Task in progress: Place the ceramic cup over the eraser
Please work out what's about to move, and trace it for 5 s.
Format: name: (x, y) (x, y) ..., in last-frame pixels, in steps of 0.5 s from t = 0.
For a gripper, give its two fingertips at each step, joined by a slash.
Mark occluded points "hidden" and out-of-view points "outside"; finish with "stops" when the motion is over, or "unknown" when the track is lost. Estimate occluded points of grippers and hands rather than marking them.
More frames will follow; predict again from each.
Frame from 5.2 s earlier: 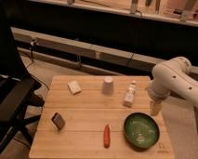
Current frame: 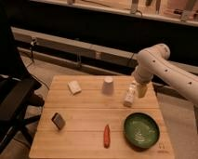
robot's right gripper: (138, 98)/(131, 79) (136, 97)/(129, 78) (131, 96)/(123, 78) (128, 96)/(119, 78) (126, 96)/(117, 78) (123, 95)/(113, 79) (121, 95)/(111, 79) (119, 95)/(109, 79) (118, 94)/(107, 79) (117, 94)/(106, 79) (116, 94)/(106, 79)

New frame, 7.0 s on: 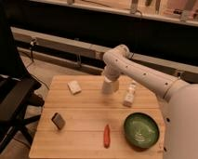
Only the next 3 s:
robot's right gripper: (115, 92)/(104, 78) (115, 91)/(104, 77) (114, 91)/(103, 78) (112, 90)/(103, 80) (110, 88)/(106, 83) (107, 83)/(107, 82) (107, 82)/(107, 81)

